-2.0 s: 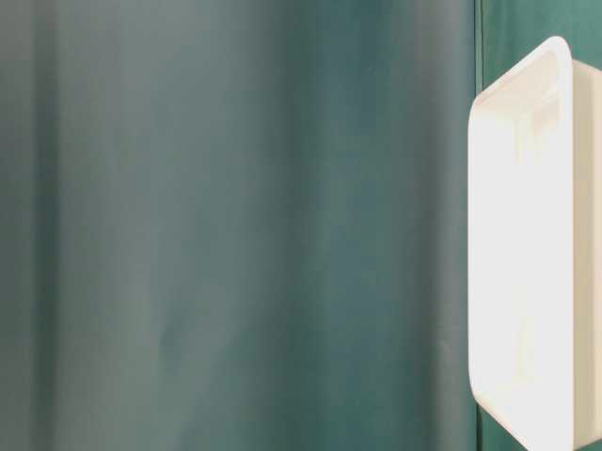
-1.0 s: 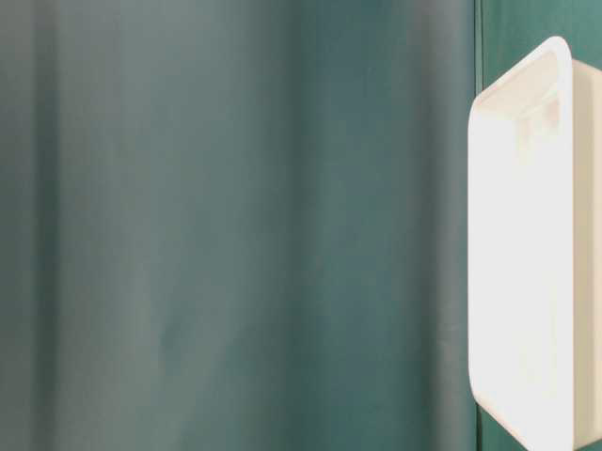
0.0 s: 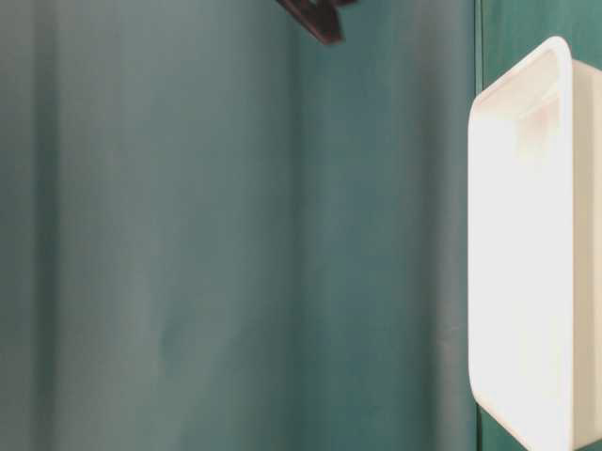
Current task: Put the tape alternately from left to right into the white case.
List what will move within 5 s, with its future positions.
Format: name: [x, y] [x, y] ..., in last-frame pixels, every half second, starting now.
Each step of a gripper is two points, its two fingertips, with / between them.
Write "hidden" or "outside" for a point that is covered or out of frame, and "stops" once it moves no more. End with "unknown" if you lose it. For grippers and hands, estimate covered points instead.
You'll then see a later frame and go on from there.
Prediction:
left gripper: [335, 42]/[352, 2] [443, 108]/[478, 80] [510, 140]/[559, 117] [518, 144]/[568, 123] [527, 147]/[577, 124] [566, 173]/[600, 143] [600, 229]/[600, 198] [600, 289]/[600, 264] [600, 365]/[600, 347] [600, 422]/[600, 411] [600, 443]/[600, 440]
right gripper: outside [475, 445]/[511, 449] [544, 433]/[594, 449] [550, 432]/[600, 449] [550, 429]/[600, 449] [554, 428]/[600, 449] [554, 428]/[600, 449] [554, 428]/[600, 449] [555, 430]/[600, 449] [557, 432]/[600, 449] [561, 435]/[600, 449]

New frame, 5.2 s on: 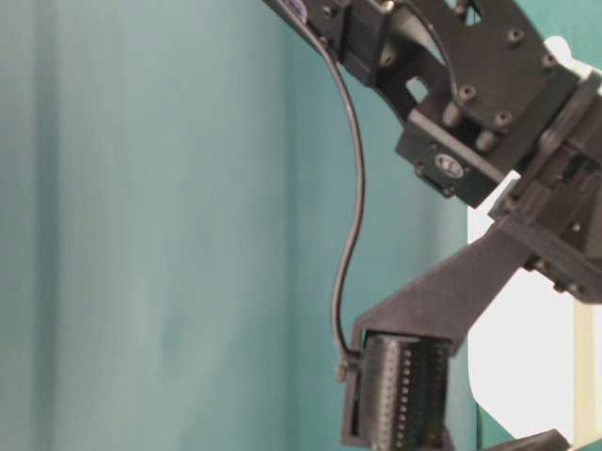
red tape roll: hidden hidden hidden hidden [576, 273] [495, 192] [490, 159] [514, 151] [539, 145] [555, 142] [555, 142]
left gripper: [600, 449]/[600, 449] [600, 449]/[600, 449] [600, 449]/[600, 449] [600, 371]/[600, 375] [549, 279]/[561, 289] [480, 195]/[482, 201] [481, 160]/[480, 165] [496, 152]/[497, 156] [505, 146]/[510, 151] [499, 150]/[508, 154] [457, 157]/[480, 158]

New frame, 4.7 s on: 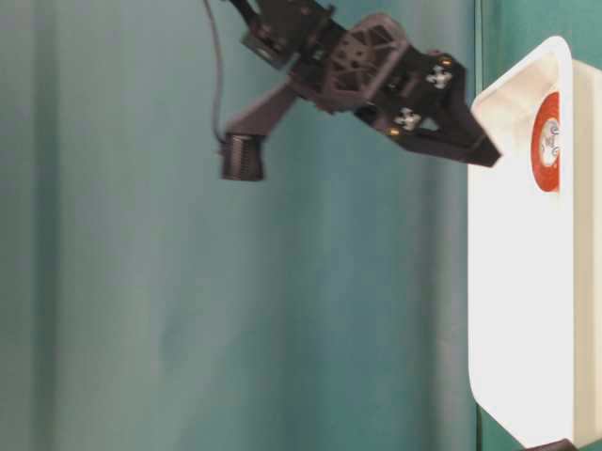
left gripper: [486, 158]/[497, 161] [438, 156]/[469, 157] [446, 144]/[480, 126] [449, 138]/[483, 117] [453, 135]/[488, 112] [460, 132]/[497, 108] [466, 126]/[505, 102] stops

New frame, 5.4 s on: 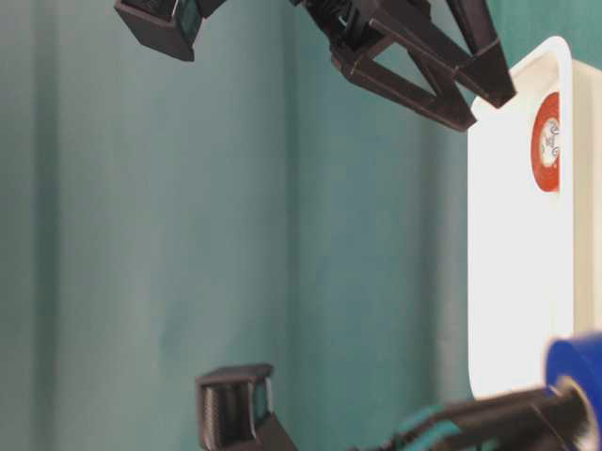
blue tape roll: [593, 402] [511, 318] [510, 269] [538, 250] [554, 248] stops
left gripper: [469, 126]/[508, 101] [471, 125]/[509, 99] [476, 121]/[515, 95] [475, 122]/[513, 96] [474, 123]/[512, 97] [476, 122]/[514, 95] [477, 120]/[516, 94] [477, 120]/[516, 94] [477, 120]/[516, 94] [505, 135]/[550, 110] [573, 173]/[590, 152]
right gripper: [567, 393]/[579, 402] [493, 314]/[498, 318] [498, 268]/[501, 270] [523, 249]/[527, 248] [529, 246]/[534, 242] [515, 258]/[523, 256] [483, 314]/[508, 312] [472, 369]/[508, 384] [487, 409]/[526, 437] [495, 422]/[536, 449] [495, 422]/[537, 449]

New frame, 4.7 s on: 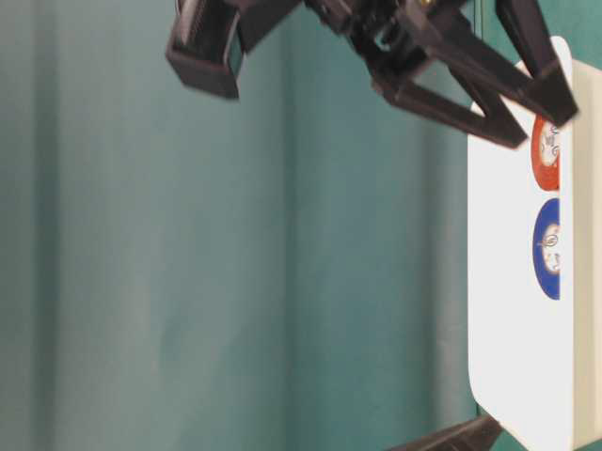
black tape roll: hidden hidden hidden hidden hidden hidden hidden [560, 272] [513, 308] [494, 342] [499, 351]
left gripper: [521, 143]/[569, 119] [600, 189]/[600, 169] [600, 221]/[600, 206] [600, 243]/[600, 232] [600, 246]/[600, 237] [600, 249]/[600, 242] [594, 257]/[600, 256] [554, 271]/[582, 277] [506, 309]/[541, 325] [490, 347]/[519, 363] [495, 355]/[521, 370]
right gripper: [495, 422]/[536, 449] [496, 422]/[537, 449] [500, 425]/[541, 449] [503, 427]/[544, 449] [506, 429]/[547, 449] stops

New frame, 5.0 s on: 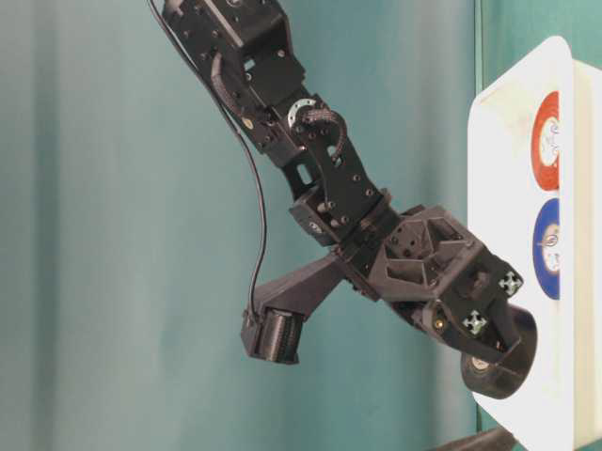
black tape roll: [499, 351] [523, 349] [557, 354] stops
left gripper: [495, 355]/[521, 370] [497, 353]/[530, 370] [493, 346]/[546, 375] [499, 317]/[554, 334] [505, 289]/[562, 294] [506, 239]/[566, 229] [506, 196]/[566, 172] [506, 183]/[565, 154] stops

